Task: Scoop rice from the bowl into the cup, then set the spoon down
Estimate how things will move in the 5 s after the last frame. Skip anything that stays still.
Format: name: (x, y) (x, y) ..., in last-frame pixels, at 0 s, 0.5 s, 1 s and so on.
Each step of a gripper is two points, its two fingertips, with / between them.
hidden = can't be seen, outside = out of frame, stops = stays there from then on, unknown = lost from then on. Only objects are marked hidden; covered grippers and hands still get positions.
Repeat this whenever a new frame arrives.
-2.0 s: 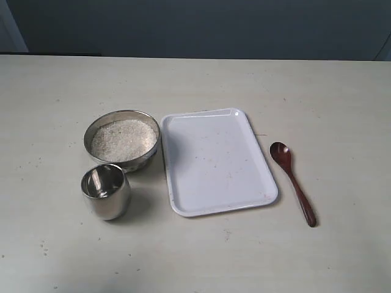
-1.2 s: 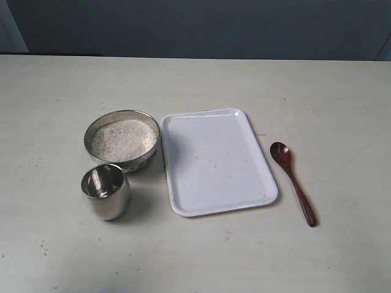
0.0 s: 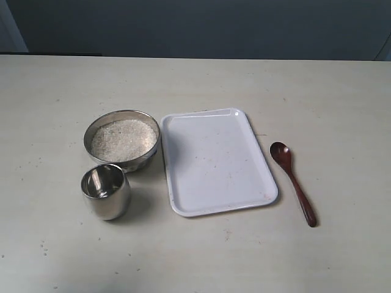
dark red wooden spoon: (293, 182) (293, 182) (293, 182) (293, 182) (293, 182) (293, 182) (294, 183) (304, 189) (292, 135) (226, 75) (198, 81)
robot's right gripper: outside (348, 142)/(348, 142) (315, 181)/(315, 181) (295, 192)/(316, 189) (294, 208)/(316, 206) (296, 215)/(312, 214) (296, 216)/(306, 216) (311, 227)/(322, 226) (297, 166)/(308, 164) (242, 109)/(252, 103) (198, 103)/(206, 97)

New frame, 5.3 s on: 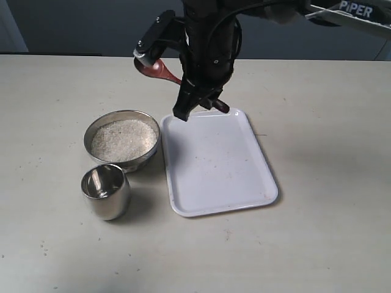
dark red wooden spoon: (181, 84) (173, 104) (167, 122) (165, 128) (155, 130) (157, 133) (158, 134) (160, 131) (159, 133) (158, 138) (164, 133)
robot's right gripper: (207, 108)/(212, 99) (208, 107)/(210, 97) (198, 125)/(198, 115) (197, 125)/(196, 115) (177, 120)/(176, 110) (183, 127)/(181, 117) (183, 124)/(181, 114) (188, 117)/(186, 107) (197, 118)/(194, 109) (190, 129)/(187, 119) (197, 128)/(195, 118)

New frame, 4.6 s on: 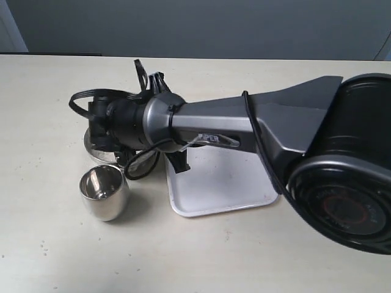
dark red wooden spoon: (158, 139) (166, 132) (164, 133) (162, 134) (160, 134) (160, 134) (160, 133) (159, 134) (157, 140) (160, 139) (152, 141)
robot's right gripper: (191, 130)/(189, 120) (199, 127)/(197, 117) (202, 127)/(200, 117) (189, 122)/(186, 113) (192, 121)/(189, 112) (192, 121)/(190, 111) (191, 117)/(188, 107) (192, 125)/(189, 116) (189, 135)/(186, 125) (196, 140)/(193, 130) (195, 131)/(193, 122)

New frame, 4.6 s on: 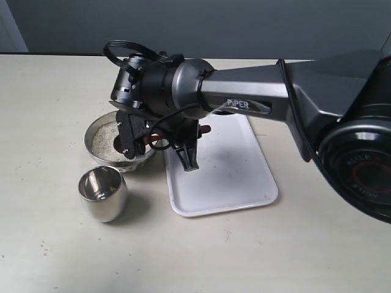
dark red wooden spoon: (161, 138) (149, 142) (137, 146) (129, 148) (128, 151) (138, 156) (137, 166) stops
robot's right gripper: (196, 140)/(194, 130) (197, 131)/(196, 121) (175, 155)/(174, 144) (167, 160)/(167, 149) (166, 162)/(167, 151) (176, 166)/(176, 154) (178, 170)/(178, 158) (178, 172)/(178, 160) (179, 171)/(178, 159) (172, 164)/(170, 152) (175, 160)/(173, 148)

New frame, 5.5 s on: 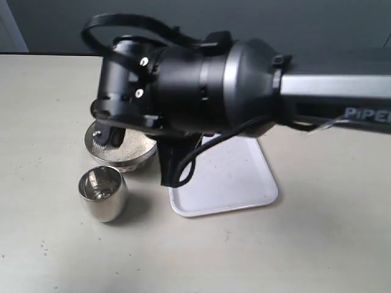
dark red wooden spoon: (154, 120) (216, 115) (215, 140) (213, 165) (213, 166) (211, 176) stops
robot's right gripper: (192, 139)/(194, 127) (243, 141)/(248, 131) (239, 175)/(243, 167) (237, 189)/(241, 180) (237, 190)/(241, 182) (237, 195)/(246, 176) (259, 155)/(270, 138) (382, 31)/(382, 31) outside stops

